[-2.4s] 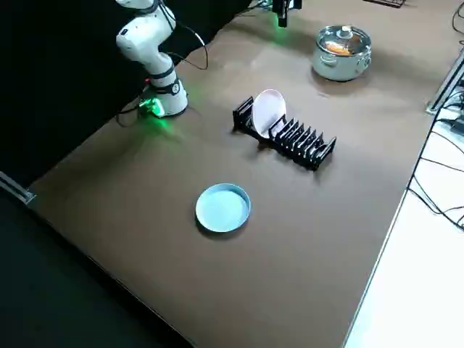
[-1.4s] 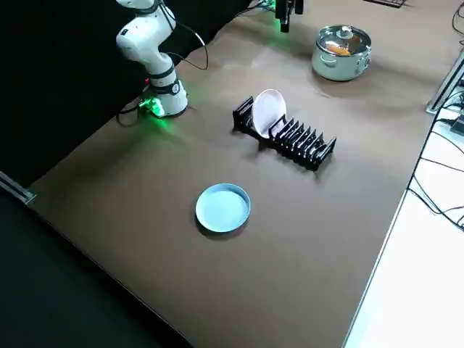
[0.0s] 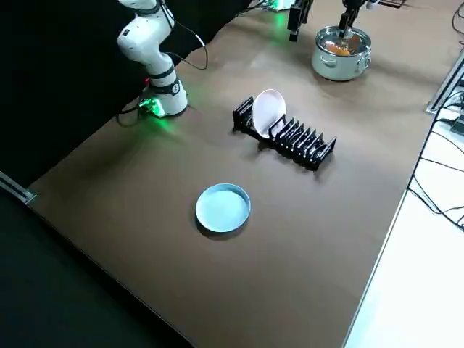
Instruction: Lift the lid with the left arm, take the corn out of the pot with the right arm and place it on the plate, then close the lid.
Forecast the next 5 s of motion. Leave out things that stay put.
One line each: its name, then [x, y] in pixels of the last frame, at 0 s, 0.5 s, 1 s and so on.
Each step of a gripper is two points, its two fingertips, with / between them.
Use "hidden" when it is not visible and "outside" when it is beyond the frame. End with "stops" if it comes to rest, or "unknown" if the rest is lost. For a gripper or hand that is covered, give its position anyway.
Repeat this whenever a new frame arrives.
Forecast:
glass pot lid with knob: [344, 40] [344, 40] [355, 29] [371, 12] [383, 0] hidden hidden hidden hidden hidden hidden
left gripper: [293, 41]/[304, 22] [295, 32]/[305, 14] [299, 28]/[311, 11] [306, 26]/[321, 10] [315, 26]/[331, 12] [331, 31]/[341, 23] [338, 39]/[345, 34] [333, 53]/[339, 43] [333, 54]/[339, 45] [333, 54]/[339, 47] [334, 50]/[339, 44]

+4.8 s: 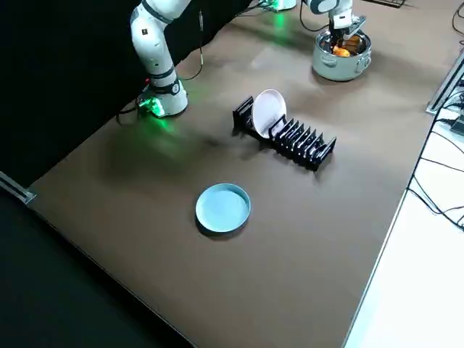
orange corn cob: [337, 51] [339, 41] [339, 31] [334, 20] [309, 61] [284, 102] [260, 142] [242, 177] [228, 203] [225, 208] [225, 208]
left gripper: [334, 54]/[339, 48] [335, 44]/[340, 37] [335, 33]/[340, 26] [329, 24]/[335, 16] [303, 65]/[310, 57] [278, 107]/[286, 97] [254, 147]/[263, 136] [236, 181]/[244, 171] [222, 207]/[230, 198] [221, 213]/[228, 202] [236, 173]/[244, 161]
right gripper: outside outside outside outside outside outside [346, 27]/[350, 21] [344, 32]/[349, 26] [344, 36]/[349, 29] stops

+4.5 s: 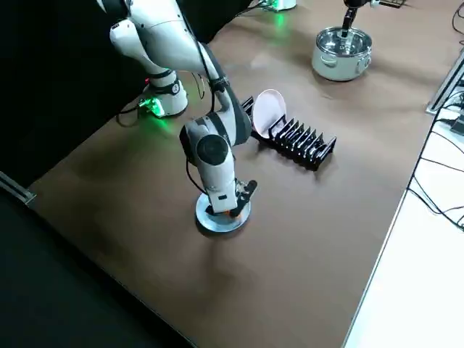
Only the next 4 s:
left gripper: [220, 213]/[228, 202] [237, 170]/[245, 158] [254, 126]/[262, 114] [268, 83]/[277, 69] [278, 41]/[291, 22] [273, 38]/[288, 18] [268, 34]/[284, 15] stops

